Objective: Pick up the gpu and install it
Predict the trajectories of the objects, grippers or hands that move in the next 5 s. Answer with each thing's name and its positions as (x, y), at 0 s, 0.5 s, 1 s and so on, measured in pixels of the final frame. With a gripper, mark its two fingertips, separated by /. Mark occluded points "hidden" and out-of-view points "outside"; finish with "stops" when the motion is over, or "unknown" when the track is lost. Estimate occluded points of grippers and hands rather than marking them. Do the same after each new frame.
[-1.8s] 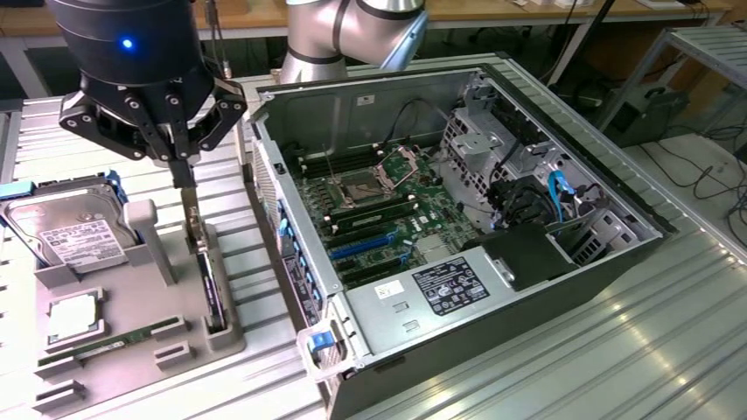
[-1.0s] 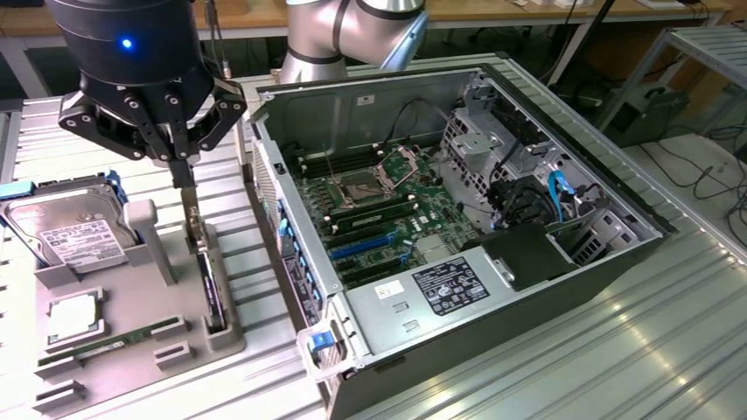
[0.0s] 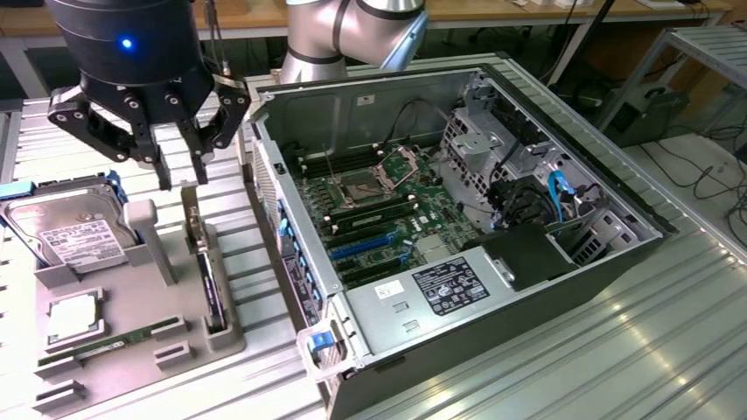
black two-finger gripper: (166, 189)/(203, 183) (166, 223)/(221, 212) (174, 260)/(232, 246) (176, 267)/(233, 253) (176, 267)/(233, 253) (176, 268)/(233, 253) (177, 271)/(234, 256) (178, 275)/(234, 259) (179, 279)/(235, 262) (179, 282)/(234, 265) (180, 286)/(233, 268)

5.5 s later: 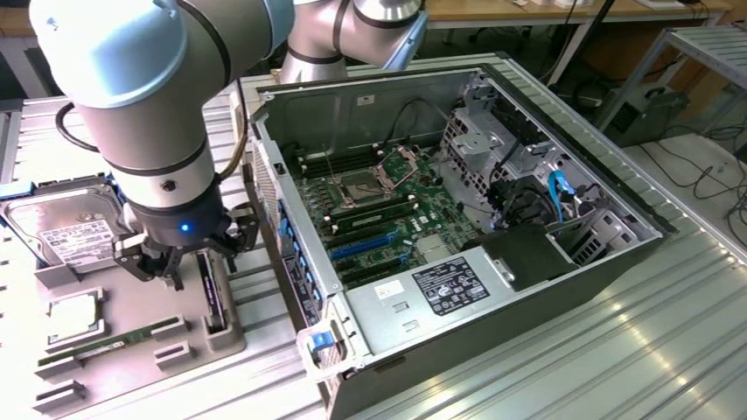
black two-finger gripper: (180, 289)/(232, 272) (184, 292)/(231, 277) (189, 292)/(228, 280) (193, 292)/(225, 283) (193, 294)/(225, 284) (196, 295)/(223, 286) (200, 294)/(221, 287) stops

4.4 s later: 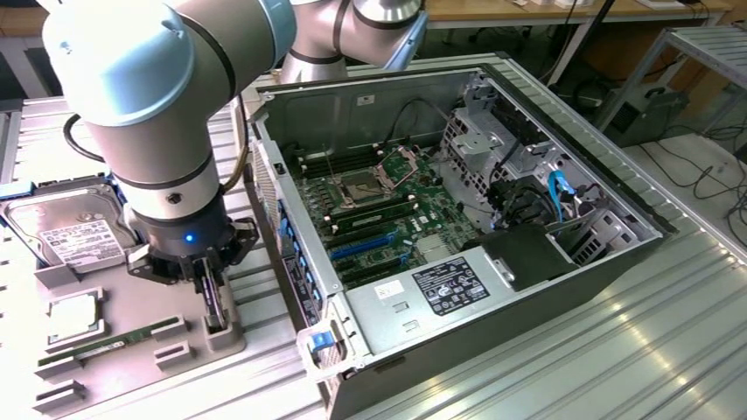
graphics card: (207, 276) (206, 275) (205, 273) (204, 271) (203, 270) (203, 268) (203, 266) (201, 263) (201, 261) stops
black two-finger gripper: (200, 293)/(221, 286) (198, 289)/(220, 282) (197, 286)/(219, 279) (195, 283)/(218, 276) (195, 281)/(217, 274) (194, 279)/(216, 272) (193, 277)/(216, 269) (192, 274)/(215, 267) (191, 270)/(215, 264) stops

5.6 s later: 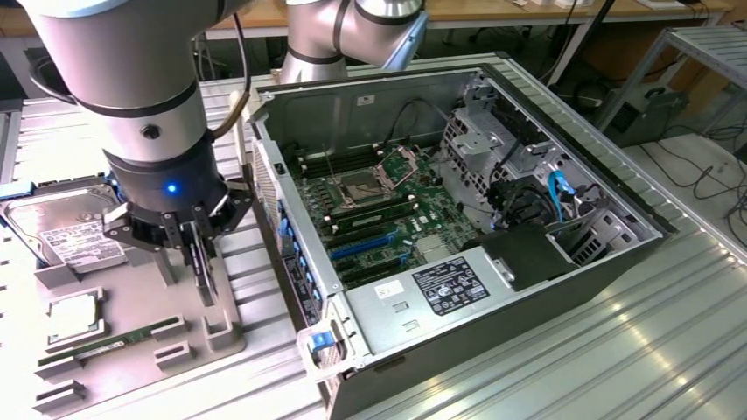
graphics card: (198, 253) (198, 250) (197, 247) (195, 242) (193, 238) (192, 234) (190, 229) (189, 225) (187, 219) (185, 214) (182, 208)
black two-finger gripper: (188, 262)/(212, 257) (187, 260)/(212, 254) (186, 257)/(211, 251) (184, 253)/(209, 247) (182, 249)/(208, 243) (180, 245)/(206, 238) (178, 240)/(205, 234) (177, 235)/(204, 229) (175, 230)/(202, 224) (172, 224)/(200, 218) (170, 218)/(199, 212)

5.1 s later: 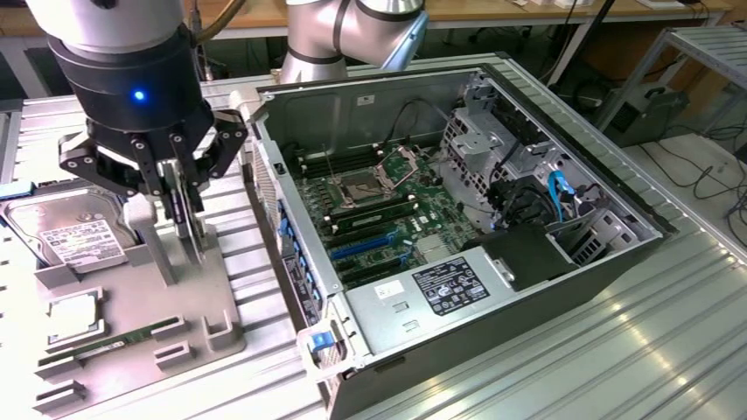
graphics card: (182, 207) (179, 198) (176, 190) (173, 182) (170, 174) (166, 162) (161, 148) (158, 136) (155, 124) (152, 115) (152, 115)
black two-finger gripper: (169, 217)/(198, 211) (166, 209)/(196, 203) (162, 200)/(194, 194) (159, 192)/(191, 186) (155, 183)/(189, 177) (151, 173)/(187, 168) (146, 161)/(183, 155) (141, 152)/(181, 146) (137, 142)/(178, 136) (134, 135)/(176, 129) (134, 135)/(176, 129)

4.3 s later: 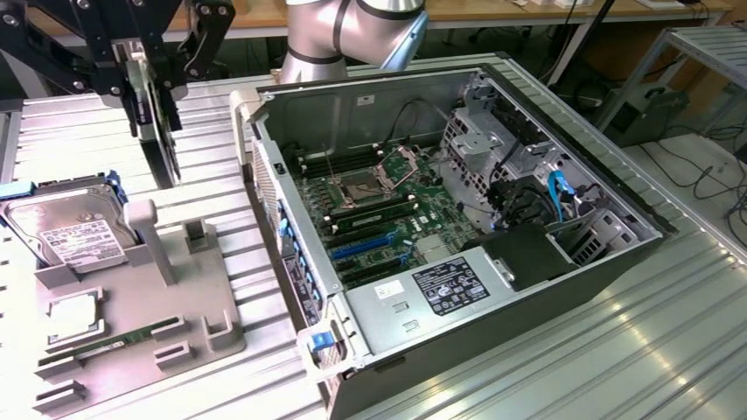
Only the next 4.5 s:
graphics card: (152, 115) (152, 115) (153, 121) (156, 131) (159, 131) (162, 131) (165, 131) (168, 130) (172, 129) (176, 128)
black two-finger gripper: (134, 135)/(176, 129) (134, 135)/(176, 129) (136, 140)/(178, 134) (140, 147)/(180, 141) (143, 147)/(182, 141) (146, 147)/(185, 141) (148, 147)/(187, 141) (151, 147)/(190, 141) (155, 146)/(194, 140) (159, 146)/(197, 140)

